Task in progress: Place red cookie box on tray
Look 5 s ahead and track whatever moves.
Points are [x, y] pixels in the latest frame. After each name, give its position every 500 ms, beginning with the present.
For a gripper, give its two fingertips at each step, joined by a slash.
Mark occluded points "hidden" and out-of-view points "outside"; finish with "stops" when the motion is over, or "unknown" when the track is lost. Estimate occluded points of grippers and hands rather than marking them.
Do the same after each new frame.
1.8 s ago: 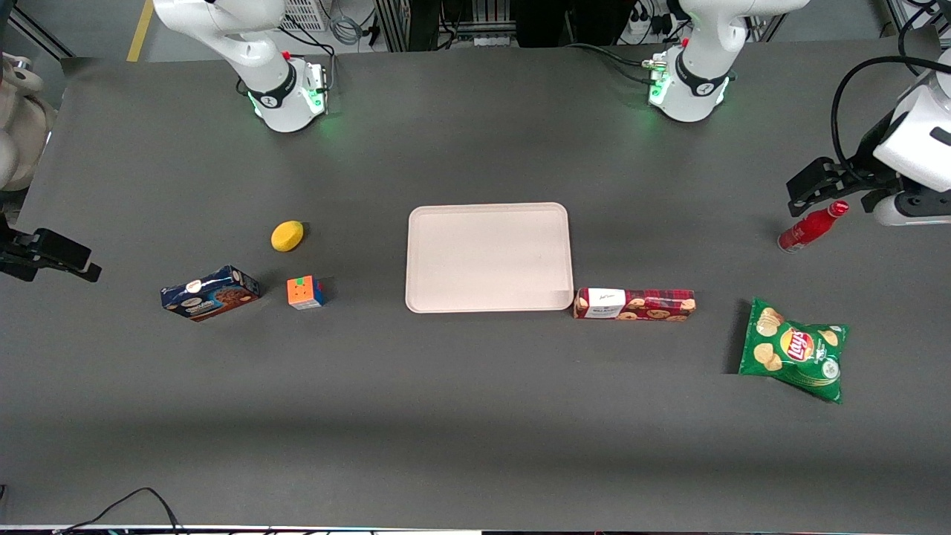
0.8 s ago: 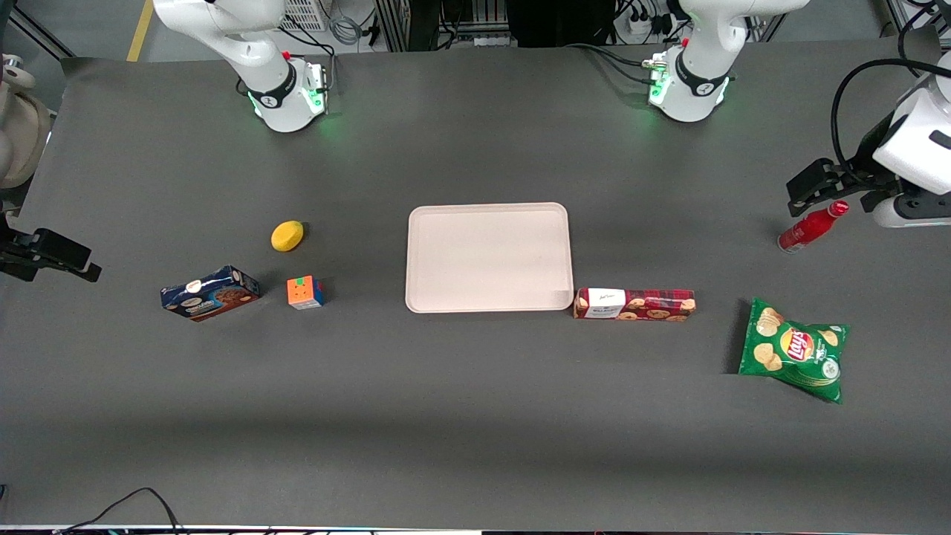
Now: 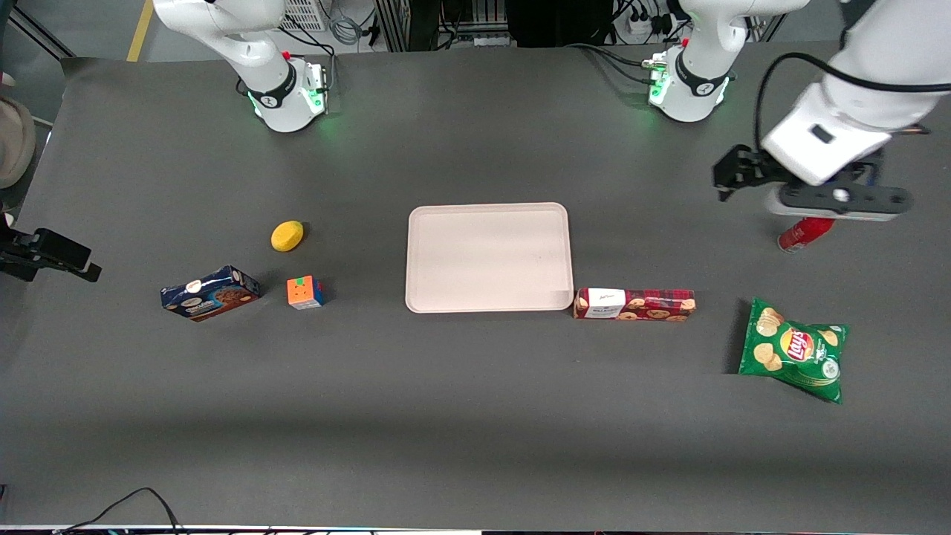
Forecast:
red cookie box: [635, 305] [635, 305] [635, 305] [635, 305] [635, 305] [635, 305] [635, 305] [635, 304] [635, 303] [636, 303] [654, 303]
gripper: [724, 196]/[790, 200] [678, 175]/[737, 198] [693, 194]/[721, 244] [672, 218]/[688, 267] [651, 243]/[660, 288] [647, 254]/[651, 297] [639, 262]/[644, 303] [635, 267]/[637, 307] [632, 273]/[635, 312] [631, 290]/[632, 303] [649, 301]/[650, 309]

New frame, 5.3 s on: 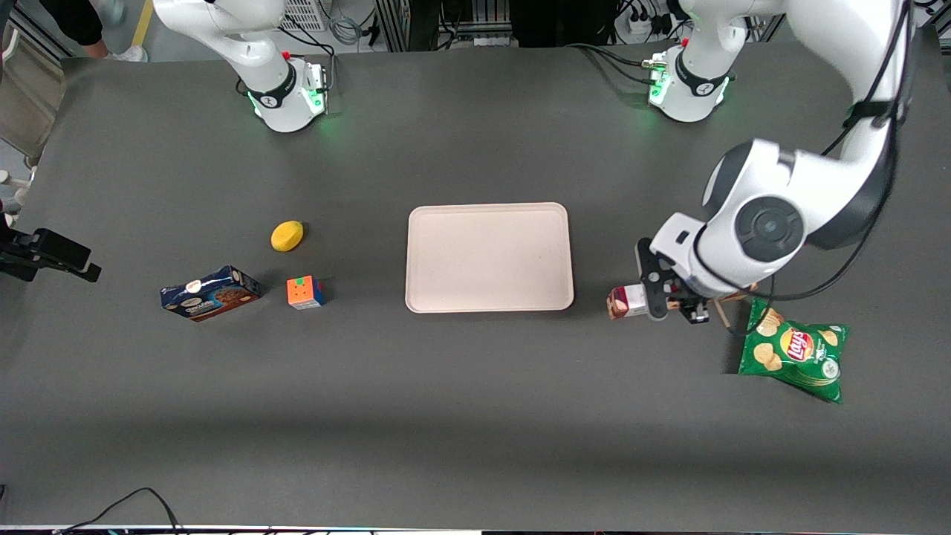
red cookie box: [676, 299] [682, 278] [637, 259] [588, 240] [558, 234] [549, 241] [543, 248] [545, 251] stops
gripper: [675, 289]/[677, 297] [684, 271]/[687, 279] [648, 238]/[654, 243] [576, 212]/[583, 213] [549, 226]/[555, 226] [541, 233]/[547, 233] [534, 248]/[540, 248] [542, 255]/[548, 255] [540, 253]/[551, 253] [528, 252]/[566, 252] [551, 260]/[594, 264]

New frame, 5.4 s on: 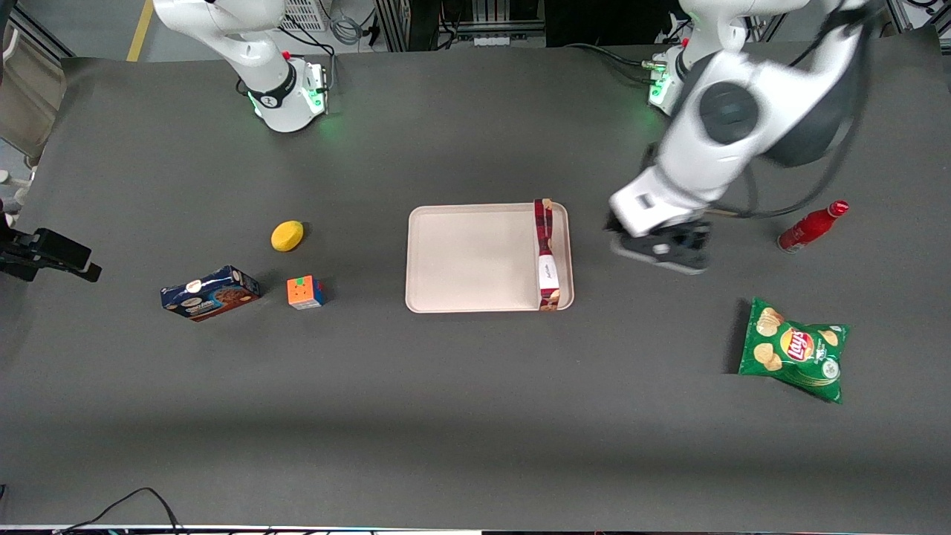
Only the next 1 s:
gripper: [622, 239]/[672, 252] [734, 213]/[792, 220] [769, 201]/[831, 204]

